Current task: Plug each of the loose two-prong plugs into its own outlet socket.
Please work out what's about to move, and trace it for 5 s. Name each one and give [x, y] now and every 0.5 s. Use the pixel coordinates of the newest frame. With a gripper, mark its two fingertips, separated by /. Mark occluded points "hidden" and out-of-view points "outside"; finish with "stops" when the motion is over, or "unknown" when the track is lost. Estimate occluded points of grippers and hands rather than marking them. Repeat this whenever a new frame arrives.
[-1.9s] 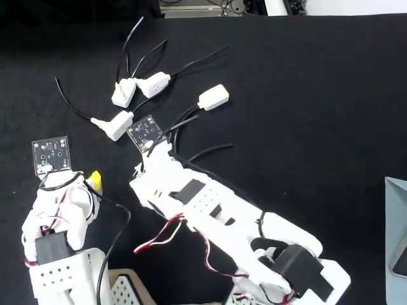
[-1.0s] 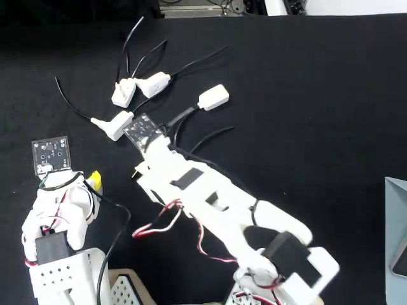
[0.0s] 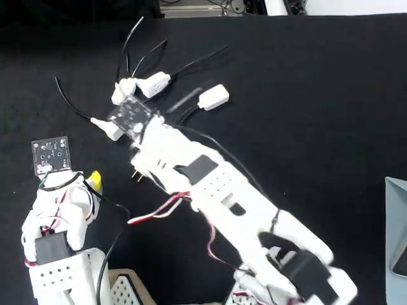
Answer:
left gripper: [96, 171]/[65, 176] [96, 171]/[65, 176] [97, 170]/[65, 176] [97, 170]/[65, 176] [97, 170]/[65, 176] [98, 170]/[67, 176] [101, 170]/[69, 175] [104, 170]/[72, 174] [105, 171]/[74, 175] [107, 173]/[75, 176] [107, 174]/[76, 177]
right gripper: [141, 158]/[153, 147] [128, 149]/[139, 137] [136, 161]/[154, 154] [137, 168]/[153, 163] [138, 172]/[150, 165] [153, 170]/[163, 163] [176, 166]/[186, 159] [199, 162]/[208, 155] [209, 173]/[218, 165] [215, 187]/[224, 179] [216, 188]/[225, 180]

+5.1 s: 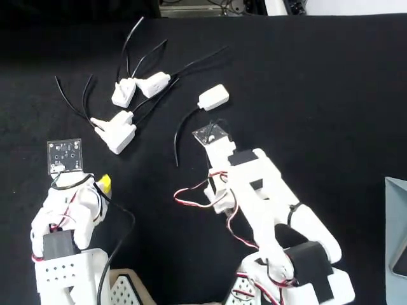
white outlet socket with black cord: [214, 97] [214, 97] [214, 97] [214, 97] [214, 97] [214, 97] [214, 97] [208, 104] [202, 109] stops
white two-prong plug with black cord: hidden hidden hidden hidden [219, 144] [237, 138] [244, 135] stops
left gripper: [107, 175]/[76, 177] [119, 166]/[86, 168] [135, 158]/[102, 161] [151, 151]/[117, 154] [168, 146]/[133, 147] [185, 149]/[154, 144] [188, 144]/[165, 137] [172, 140]/[162, 137] [148, 161]/[144, 159] [147, 169]/[137, 166] [164, 154]/[145, 151]
right gripper: [216, 187]/[225, 180] [209, 168]/[218, 161] [209, 160]/[219, 154] [208, 153]/[219, 147] [211, 146]/[224, 140] [229, 138]/[242, 135] [237, 135]/[250, 133] stops

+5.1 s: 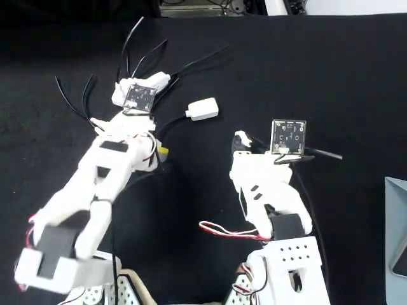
white outlet socket with black cord: [202, 109] [201, 114] [190, 138] [177, 159] [174, 164] [174, 164] [174, 163] [172, 163] [165, 171] [163, 175] [163, 175]
left gripper: [168, 151]/[146, 147] [152, 151]/[148, 150] [135, 175]/[130, 174] [129, 194]/[113, 190] [149, 188]/[119, 180] [168, 179]/[142, 166] [182, 173]/[164, 154] [182, 173]/[167, 156] [172, 182]/[157, 165] [174, 200]/[153, 179] [153, 210]/[130, 191]

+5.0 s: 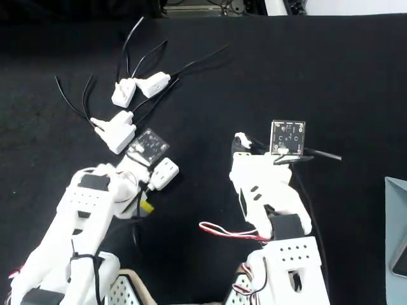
white outlet socket with black cord: [163, 175] [163, 175] [163, 175] [163, 175] [163, 175] [164, 176] [164, 176] [160, 169] [145, 140] [153, 146] [153, 146]
white two-prong plug with black cord: [244, 140] [244, 140] [221, 154] [188, 163] [170, 165] hidden hidden hidden hidden [158, 132] [158, 132]
left gripper: [153, 210]/[130, 191] [140, 209]/[119, 190] [138, 203]/[112, 188] [121, 196]/[90, 192] [118, 198]/[87, 196] [118, 198]/[87, 196] [118, 199]/[88, 196] [118, 199]/[88, 196] [118, 200]/[88, 196] [116, 199]/[88, 197] [105, 199]/[87, 197]
right gripper: [236, 140]/[249, 137] [236, 140]/[249, 137] [213, 157]/[226, 152] [182, 167]/[193, 159] [168, 169]/[178, 161] [168, 169]/[178, 160] [167, 169]/[178, 161] [161, 161]/[171, 152] [146, 131]/[157, 123] [157, 140]/[169, 131] [181, 158]/[195, 150]

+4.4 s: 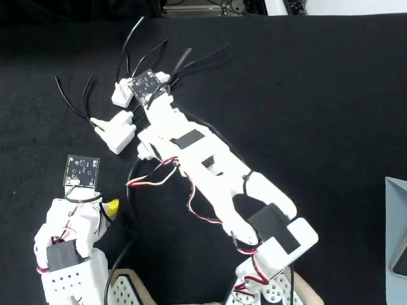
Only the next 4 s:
left gripper: [118, 200]/[88, 196] [107, 199]/[87, 197] [96, 199]/[86, 198] [93, 199]/[88, 198] [105, 200]/[100, 198] [117, 203]/[111, 202] [114, 205]/[109, 203] stops
right gripper: [152, 136]/[163, 128] [176, 155]/[189, 146] [201, 173]/[216, 165] [217, 180]/[233, 174] [223, 191]/[238, 186] [227, 207]/[241, 201] stops

